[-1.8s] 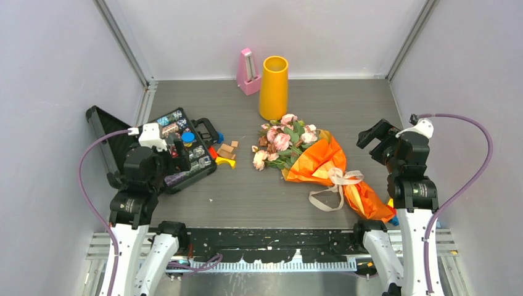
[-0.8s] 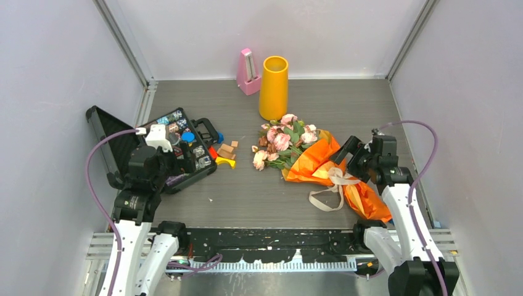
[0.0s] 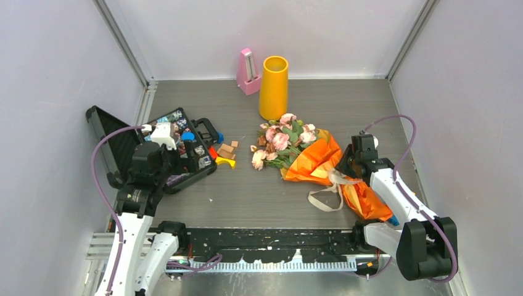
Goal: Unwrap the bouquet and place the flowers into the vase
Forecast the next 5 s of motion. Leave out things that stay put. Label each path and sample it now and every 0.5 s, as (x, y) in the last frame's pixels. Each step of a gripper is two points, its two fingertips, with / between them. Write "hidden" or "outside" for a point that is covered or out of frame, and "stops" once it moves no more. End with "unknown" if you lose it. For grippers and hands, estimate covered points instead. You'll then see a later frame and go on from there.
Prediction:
pink flower bouquet in orange wrap: (317, 164) (305, 164) (290, 168) (290, 169) (287, 171) (283, 174) (278, 177) (277, 177) (276, 176) (285, 160) (319, 141)
cream ribbon: (334, 188) (317, 189) (299, 191) (299, 191) (293, 192) (285, 195) (277, 199) (276, 199) (276, 199) (285, 183) (311, 170)
robot's right gripper: (336, 168)/(341, 170) (325, 170)/(325, 170) (307, 173)/(307, 173) (304, 163)/(320, 166) (302, 181)/(317, 182) (285, 195)/(298, 193) (283, 197)/(301, 193) (281, 198)/(296, 193) (285, 195)/(286, 194) (293, 180)/(295, 180) (331, 163)/(334, 164)

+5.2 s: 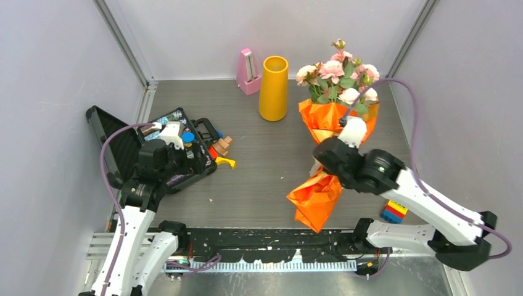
pink flower bouquet in orange wrap: (332, 133) (321, 133) (318, 147) (320, 152) stops
cream ribbon: (320, 165) (313, 151) (310, 161) (311, 166) (314, 167) (313, 165) stops
robot's left gripper: (181, 156)/(206, 157) (182, 157)/(207, 158) (182, 157)/(207, 158) (183, 157)/(208, 159) (187, 158)/(211, 160) (223, 148)/(244, 152) (260, 161)/(278, 165) (274, 157)/(290, 160) (287, 160)/(301, 162) (292, 161)/(303, 163) (300, 160)/(300, 160)
robot's right gripper: (328, 158)/(330, 158) (315, 150)/(317, 150) (315, 163)/(317, 163) (312, 168)/(320, 170) (313, 153)/(331, 158) (330, 168)/(344, 176) (335, 177)/(346, 188) (336, 174)/(343, 186) (332, 172)/(337, 183) (329, 170)/(333, 179) (332, 176)/(332, 176)

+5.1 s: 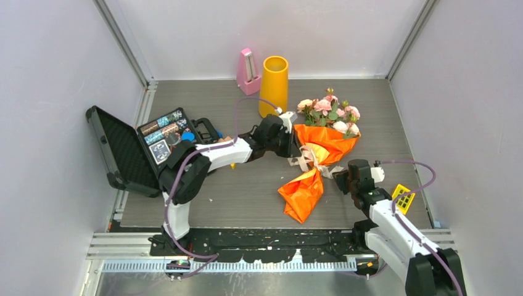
robot's left gripper: (301, 154)/(301, 154) (300, 147)/(300, 147) (289, 154)/(293, 156) (280, 159)/(289, 163) (281, 161)/(291, 164) (280, 160)/(290, 164) (278, 160)/(288, 164) (278, 160)/(288, 164) (278, 159)/(288, 164) (288, 156)/(296, 163) (287, 158)/(294, 164)

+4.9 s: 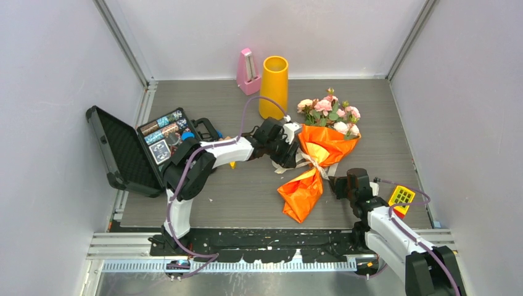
robot's left gripper: (288, 159)/(295, 165) (287, 159)/(294, 164) (291, 161)/(296, 165) (293, 163)/(293, 163) (293, 152)/(293, 152) (284, 155)/(285, 156) (282, 158)/(282, 158) (279, 157)/(279, 157) (274, 154)/(275, 155) (269, 151)/(269, 151) (264, 147)/(264, 147)
robot's right gripper: (330, 178)/(330, 178) (330, 178)/(330, 178) (330, 178)/(330, 178) (330, 179)/(330, 179) (332, 171)/(332, 171) (340, 168)/(340, 168) (342, 170)/(342, 170) (345, 169)/(345, 169) (348, 169)/(348, 169) (351, 170)/(351, 170) (355, 170)/(355, 170)

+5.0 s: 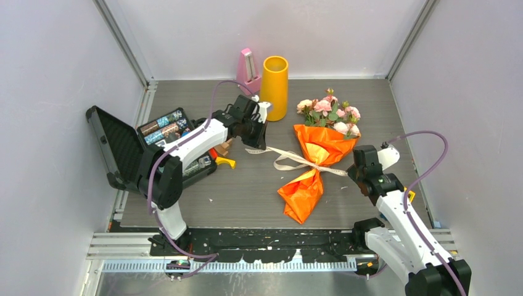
robot's left gripper: (264, 147)/(265, 147) (259, 143)/(259, 143) (253, 140)/(253, 140) (247, 137)/(248, 137) (243, 134)/(243, 134) (236, 130)/(236, 130) (227, 126)/(228, 126) (223, 124)/(223, 124) (214, 121)/(215, 121) (209, 120)/(210, 120) (206, 120)/(207, 120)
robot's right gripper: (354, 170)/(354, 170) (361, 171)/(361, 171) (366, 170)/(366, 170) (372, 171)/(372, 171) (379, 173)/(379, 173) (387, 173)/(387, 173) (396, 172)/(396, 172) (403, 172)/(403, 172) (412, 175)/(412, 175) (417, 177)/(417, 177) (428, 171)/(428, 171)

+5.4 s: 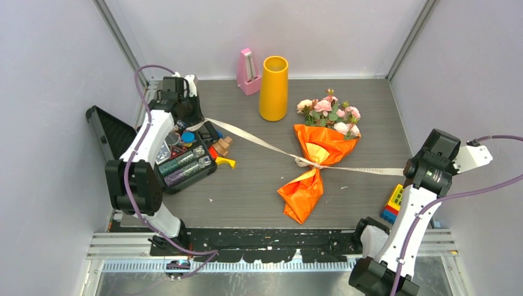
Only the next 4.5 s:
robot's left gripper: (202, 119)/(203, 119) (200, 119)/(200, 119) (199, 119)/(200, 119) (196, 119)/(196, 119) (190, 118)/(191, 118) (186, 117)/(187, 117) (182, 116)/(183, 116) (175, 118)/(193, 116) (220, 122)/(240, 125) (271, 161)/(286, 168)
robot's right gripper: (434, 170)/(434, 170) (450, 163)/(450, 163) (467, 160)/(467, 160) (488, 157)/(488, 157) (500, 154)/(500, 154) (506, 154)/(506, 154) (512, 156)/(512, 156) (486, 159)/(499, 188) (422, 141)/(437, 162) (352, 157)/(361, 166)

